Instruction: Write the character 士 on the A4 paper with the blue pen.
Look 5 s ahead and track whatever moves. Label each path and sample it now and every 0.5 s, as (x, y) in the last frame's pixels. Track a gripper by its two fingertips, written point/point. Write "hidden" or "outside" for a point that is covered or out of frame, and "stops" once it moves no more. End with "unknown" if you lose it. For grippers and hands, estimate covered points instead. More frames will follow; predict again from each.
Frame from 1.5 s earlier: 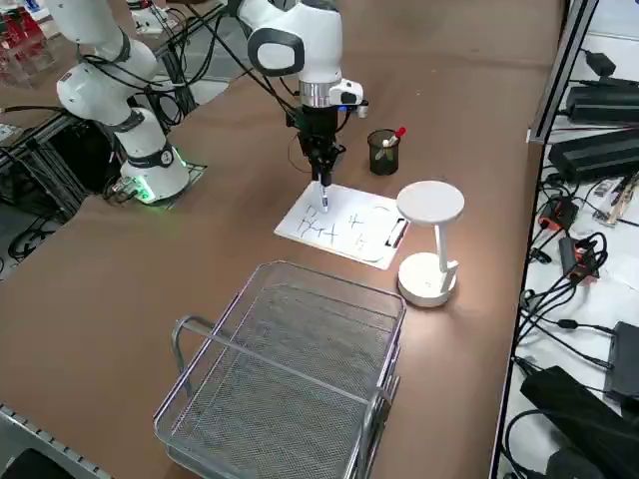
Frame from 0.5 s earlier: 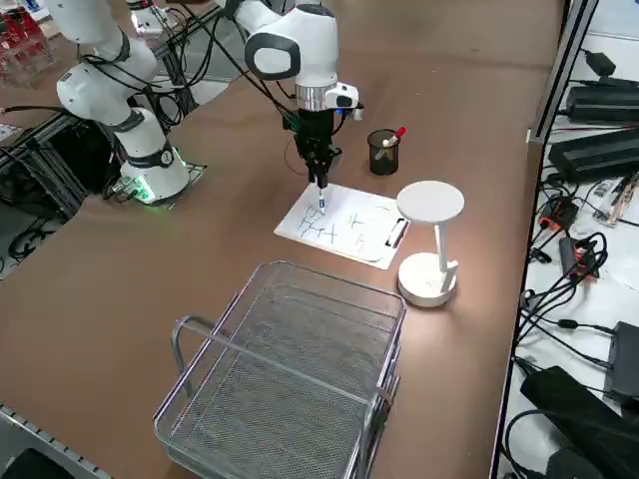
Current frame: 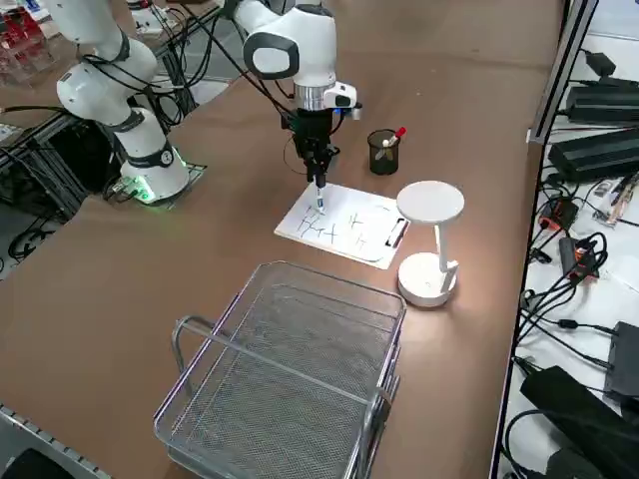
blue marker pen: (319, 195) (315, 193) (311, 191) (308, 191) (309, 189) (318, 180) (334, 163) (352, 143) (371, 123) (378, 115) (381, 112)
gripper: (319, 186)/(314, 183) (315, 185)/(310, 182) (311, 182)/(306, 180) (308, 182)/(303, 179) (308, 181)/(303, 178) (319, 173)/(314, 171) (333, 154)/(328, 151) (350, 131)/(347, 128) (369, 109)/(366, 105) (380, 101)/(379, 97) (379, 101)/(379, 97)

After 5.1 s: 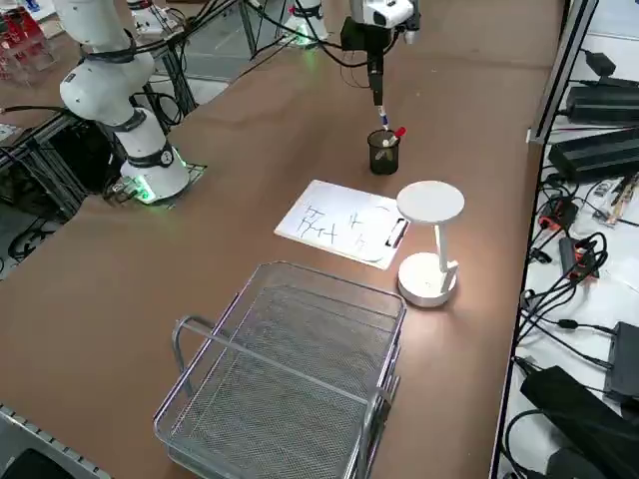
blue marker pen: (381, 112) (375, 124) (369, 136) (374, 141) (379, 146) stops
gripper: (378, 103)/(379, 99) (374, 112)/(374, 108) (367, 123)/(367, 119) (370, 128)/(370, 123) (378, 131)/(378, 126) (377, 136)/(377, 131) (377, 139)/(378, 124) (377, 131)/(378, 111) (381, 115)/(384, 94) (372, 99)/(381, 78) (335, 85)/(352, 64)

